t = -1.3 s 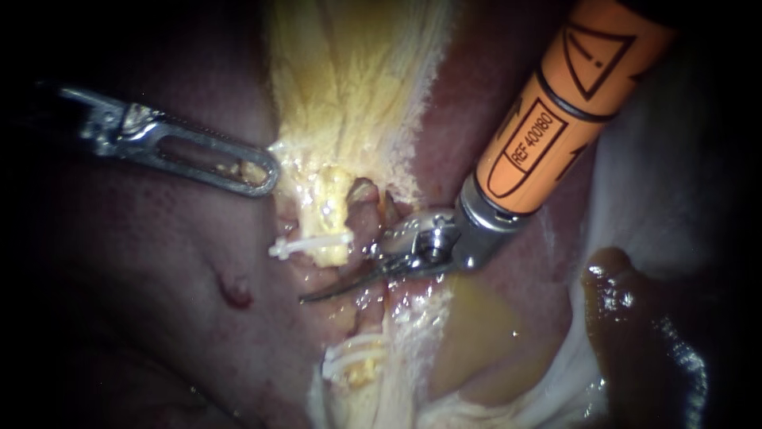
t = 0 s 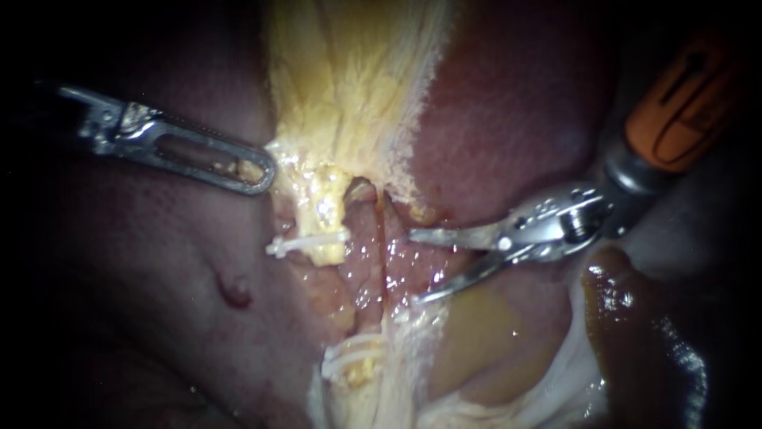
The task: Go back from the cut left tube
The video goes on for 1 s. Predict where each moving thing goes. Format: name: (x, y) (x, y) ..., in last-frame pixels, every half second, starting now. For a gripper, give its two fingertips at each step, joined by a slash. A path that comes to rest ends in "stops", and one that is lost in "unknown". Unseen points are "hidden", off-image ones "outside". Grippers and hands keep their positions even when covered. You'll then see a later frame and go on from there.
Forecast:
yellow gallbladder with clipped tube stump: (346, 110) (346, 110) (366, 112)
left gripper: (274, 173)/(272, 179) (274, 173)/(272, 179) (319, 176)/(317, 182)
right gripper: (408, 235)/(412, 302) (463, 211)/(469, 281) (467, 214)/(474, 285)

